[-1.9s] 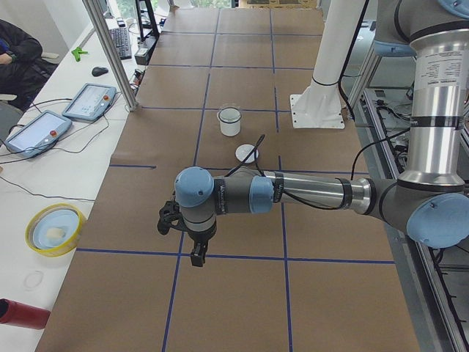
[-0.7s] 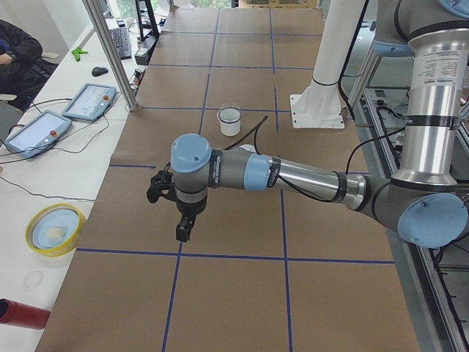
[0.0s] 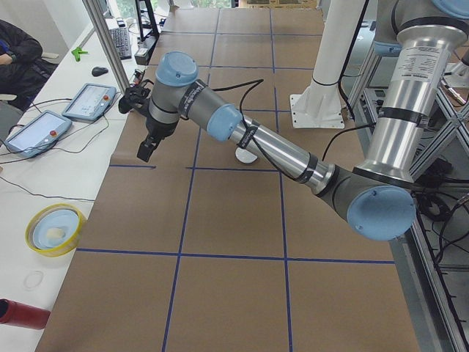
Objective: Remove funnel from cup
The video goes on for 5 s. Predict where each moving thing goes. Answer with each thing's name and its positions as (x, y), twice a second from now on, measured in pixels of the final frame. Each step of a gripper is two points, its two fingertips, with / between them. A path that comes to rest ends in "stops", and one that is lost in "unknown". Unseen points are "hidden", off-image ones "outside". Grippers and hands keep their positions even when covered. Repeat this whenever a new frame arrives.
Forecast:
clear glass funnel: hidden (229, 114) (229, 114) (229, 114) (229, 114) (229, 110) (228, 100) (218, 92) (190, 87) (178, 105) (169, 126)
robot's left gripper: (145, 160)/(161, 140) (178, 122)/(186, 104) (211, 103)/(212, 87) (225, 106)/(222, 94) (228, 111)/(226, 99) (227, 109)/(227, 104) (231, 99)/(231, 99) (220, 78)/(220, 77) (185, 75)/(185, 75) (152, 103)/(151, 103) (148, 132)/(148, 131)

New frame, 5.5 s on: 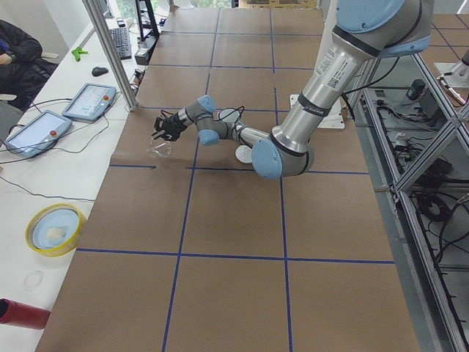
robot's left gripper: (155, 138)/(154, 136) (161, 133)/(153, 119) (190, 131)/(185, 113) (214, 140)/(213, 125) (238, 145)/(240, 131) (243, 153)/(245, 139) (243, 154)/(245, 141) (243, 155)/(245, 142) (244, 154)/(245, 147) (246, 152)/(246, 147) (247, 149)/(247, 144)

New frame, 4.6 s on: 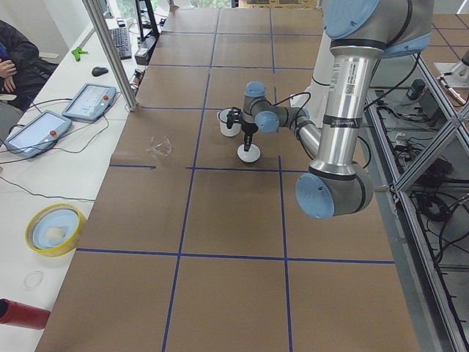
white round lid: (248, 153) (249, 151) (250, 149) (251, 148) (251, 148) (251, 148) (251, 148) (251, 148) (251, 148) (248, 142) (239, 126)
robot's left gripper: (246, 151)/(247, 147) (247, 144)/(247, 143) (245, 134)/(245, 134) (244, 139)/(245, 128) (248, 149)/(249, 135) (250, 150)/(251, 137) (253, 150)/(252, 137) (252, 151)/(252, 139) (252, 149)/(252, 140) (251, 144)/(251, 139) (238, 126)/(238, 121)

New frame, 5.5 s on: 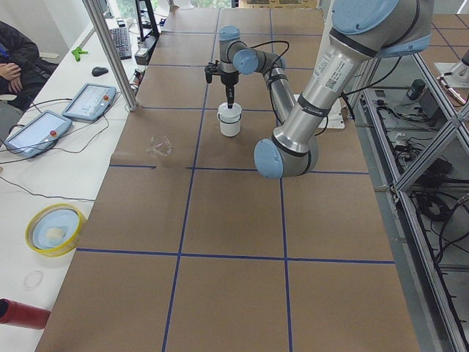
robot's left gripper: (230, 109)/(230, 104) (226, 110)/(226, 106) (229, 111)/(228, 107) (231, 112)/(231, 107) (231, 112)/(231, 108) (231, 112)/(231, 107) (231, 111)/(230, 100) (211, 114)/(212, 100) (166, 160)/(178, 144) (176, 245)/(187, 220) (197, 264)/(203, 237)

